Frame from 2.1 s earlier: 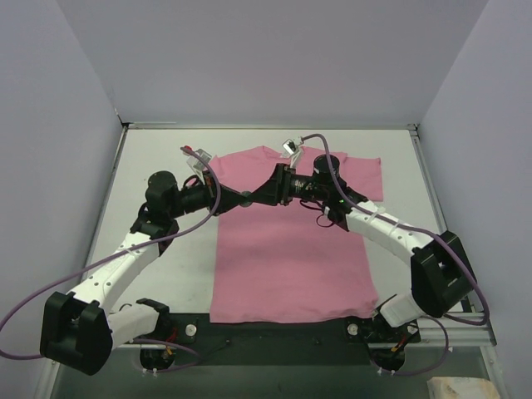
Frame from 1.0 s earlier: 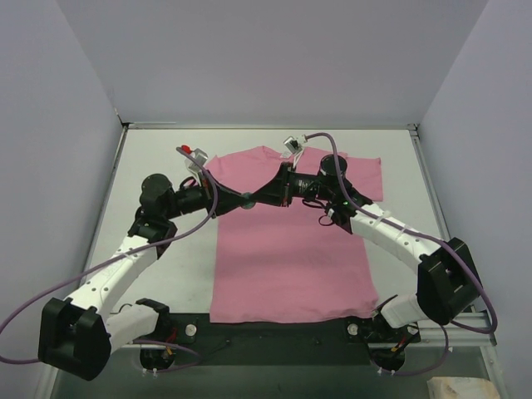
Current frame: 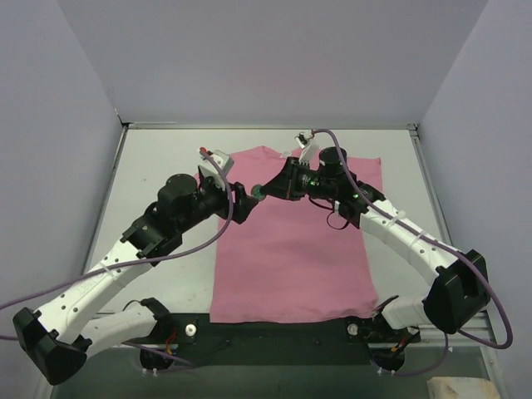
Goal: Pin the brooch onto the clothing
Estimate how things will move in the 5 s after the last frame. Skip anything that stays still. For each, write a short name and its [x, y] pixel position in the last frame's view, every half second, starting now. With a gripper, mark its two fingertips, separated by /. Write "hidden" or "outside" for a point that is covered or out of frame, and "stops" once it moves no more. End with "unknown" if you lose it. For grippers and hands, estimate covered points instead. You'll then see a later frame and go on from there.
round brooch: [258, 193] hidden hidden hidden hidden hidden [255, 188] [264, 195] [265, 200] [261, 203] [267, 213]
robot's left gripper: [236, 186]/[258, 200] [252, 192]/[273, 207] [256, 187]/[274, 199] [263, 187]/[274, 195] [261, 187]/[273, 194] [238, 184]/[250, 188] [255, 188]/[262, 195] [267, 196]/[269, 204] [269, 201]/[268, 209] [268, 204]/[265, 213] [267, 211]/[267, 211]
robot's right gripper: [262, 190]/[263, 190] [270, 187]/[272, 187] [270, 187]/[272, 187] [272, 188]/[274, 189] [267, 183]/[276, 187] [271, 179]/[286, 184] [270, 184]/[280, 184] [272, 189]/[276, 182] [269, 206]/[269, 195] [265, 202]/[264, 197] [265, 200]/[264, 199]

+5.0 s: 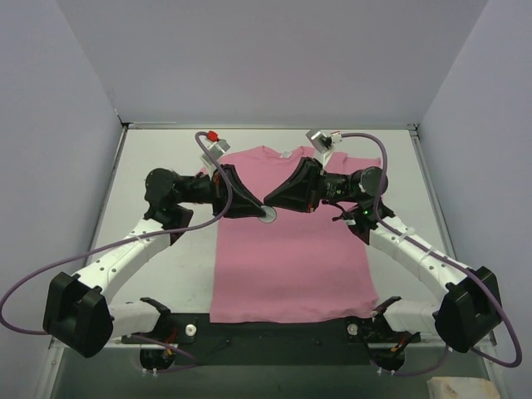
round brooch: [267, 214] [268, 214] [267, 212] [272, 204] [290, 193] [280, 198] [280, 197] [280, 194] stops
robot's left gripper: [267, 211]/[267, 211] [269, 210]/[269, 210] [268, 210]/[268, 210] [264, 189]/[268, 201] [257, 185]/[266, 198] [273, 195]/[278, 202] [279, 201]/[279, 201] stops
robot's right gripper: [265, 200]/[264, 199] [270, 209]/[270, 200] [269, 207]/[269, 205] [274, 199]/[275, 197] [294, 189]/[296, 188] [283, 194]/[284, 193] [283, 193]/[284, 192] [278, 197]/[284, 188] [277, 198]/[283, 189] [278, 196]/[281, 193] [278, 197]/[279, 195]

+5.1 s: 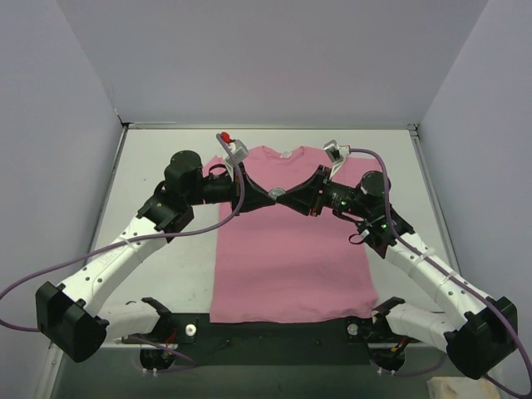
round brooch: [277, 195] [277, 196] [277, 199] [276, 201] [275, 203] [274, 203] [274, 203] [274, 205] [274, 204] [284, 183] [284, 176]
robot's left gripper: [275, 200]/[275, 200] [275, 201]/[275, 201] [275, 205]/[275, 205] [275, 206]/[275, 206] [272, 208]/[272, 208] [271, 205]/[271, 205] [272, 210]/[272, 210] [272, 212]/[272, 212] [272, 208]/[272, 208] [264, 182]/[272, 198] [272, 174]/[276, 186]
robot's right gripper: [277, 197]/[279, 195] [277, 198]/[278, 196] [277, 204]/[279, 201] [277, 204]/[279, 202] [283, 211]/[288, 204] [287, 216]/[301, 194] [281, 210]/[292, 192] [279, 206]/[281, 200] [279, 202]/[280, 200] [293, 184]/[294, 183] [288, 177]/[288, 176]

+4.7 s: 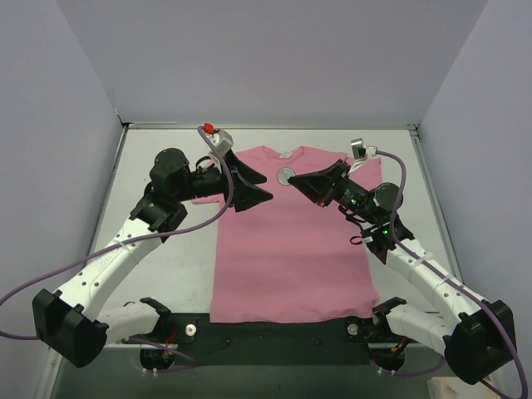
round brooch: [285, 176] [283, 176] [279, 173] [275, 170] [266, 164] hidden hidden hidden hidden hidden hidden
robot's left gripper: [266, 178]/[273, 194] [274, 174]/[277, 183] [279, 176]/[279, 176] [278, 177]/[278, 177] [262, 164]/[262, 164] [258, 169]/[258, 169] [243, 177]/[243, 177] [241, 174]/[241, 174] [243, 179]/[243, 179] [245, 178]/[245, 178] [242, 183]/[242, 183]
robot's right gripper: [290, 178]/[291, 177] [288, 177]/[288, 176] [287, 178]/[287, 177] [287, 179]/[288, 177] [286, 190]/[296, 183] [286, 196]/[302, 189] [291, 198]/[309, 191] [293, 199]/[314, 194] [308, 198]/[332, 199] [317, 202]/[342, 206] [320, 204]/[344, 208]

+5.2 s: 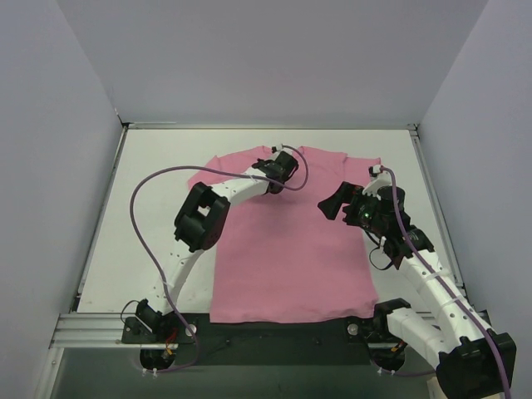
robot's left gripper: [242, 182]/[242, 182] [243, 183]/[243, 183] [247, 185]/[247, 185] [255, 186]/[255, 186] [257, 189]/[257, 189] [255, 184]/[255, 184] [252, 185]/[252, 185] [249, 184]/[249, 184] [261, 187]/[261, 187] [257, 182]/[257, 182] [262, 180]/[262, 180]
robot's right gripper: [320, 204]/[344, 208] [320, 204]/[345, 209] [321, 204]/[345, 209] [323, 202]/[347, 208] [324, 203]/[349, 209] [322, 205]/[347, 210] [322, 205]/[346, 210] [323, 204]/[348, 210] [323, 205]/[347, 211] [323, 205]/[347, 211] [308, 210]/[330, 216]

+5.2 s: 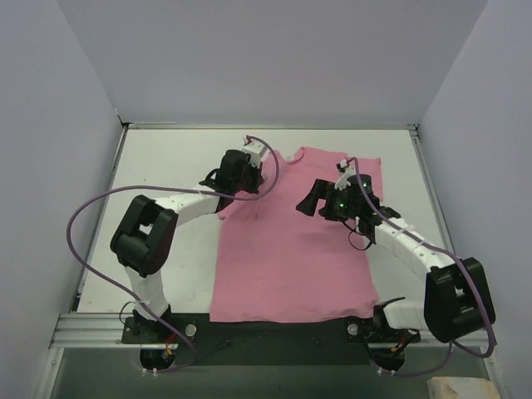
robot's right gripper: [298, 207]/[320, 211] [278, 182]/[293, 188] [273, 181]/[284, 186] [274, 182]/[293, 181] [268, 178]/[283, 173] [269, 181]/[277, 178] [271, 186]/[275, 183] [271, 185]/[275, 183] [272, 185]/[274, 184] [273, 185]/[279, 183] [273, 184]/[278, 182]

